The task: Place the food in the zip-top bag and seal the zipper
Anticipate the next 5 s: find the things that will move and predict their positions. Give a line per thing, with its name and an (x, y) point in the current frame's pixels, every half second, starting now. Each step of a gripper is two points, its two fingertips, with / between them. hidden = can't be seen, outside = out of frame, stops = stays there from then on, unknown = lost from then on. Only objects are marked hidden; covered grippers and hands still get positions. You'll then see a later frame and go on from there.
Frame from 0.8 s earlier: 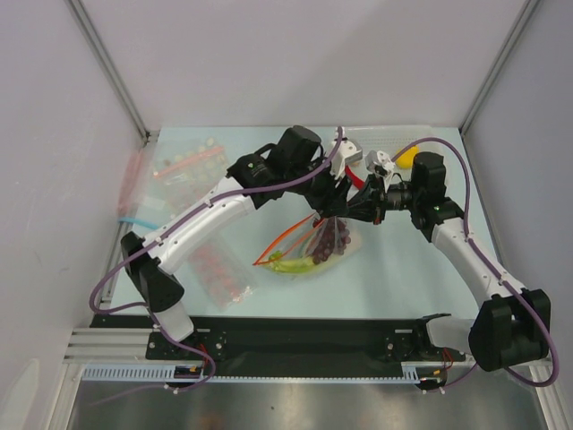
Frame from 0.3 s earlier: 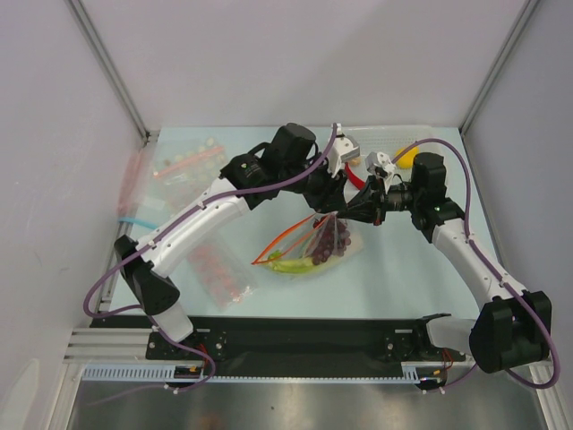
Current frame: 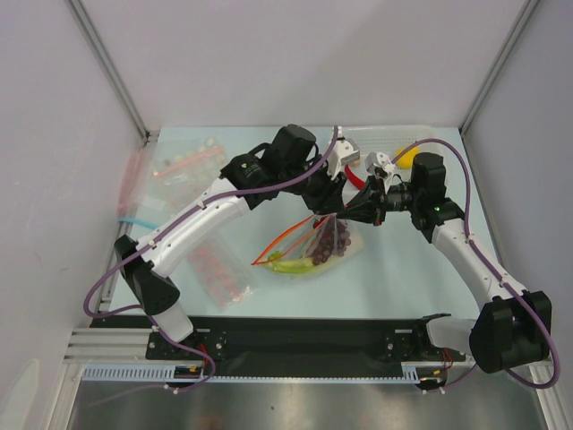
zip-top bag with grapes and celery: (312, 246) (312, 247) (311, 248) (311, 248) (315, 246) (328, 233) (344, 216) (352, 209) (360, 200) stops
robot's left gripper: (339, 201)/(344, 209) (339, 208)/(340, 209) (339, 209)/(339, 210) (339, 209)/(339, 209) (336, 210)/(337, 211) (321, 214)/(321, 215) (314, 210)/(314, 211) (309, 197)/(310, 198) (309, 172)/(319, 178) (267, 166)/(296, 174) (214, 205)/(243, 198)
robot's right gripper: (336, 214)/(336, 214) (336, 216)/(336, 211) (336, 217)/(336, 211) (336, 213)/(336, 213) (341, 210)/(341, 210) (359, 188)/(359, 188) (381, 182)/(381, 182) (393, 182)/(393, 182) (403, 163)/(417, 169) (413, 145)/(433, 163) (404, 184)/(422, 206)

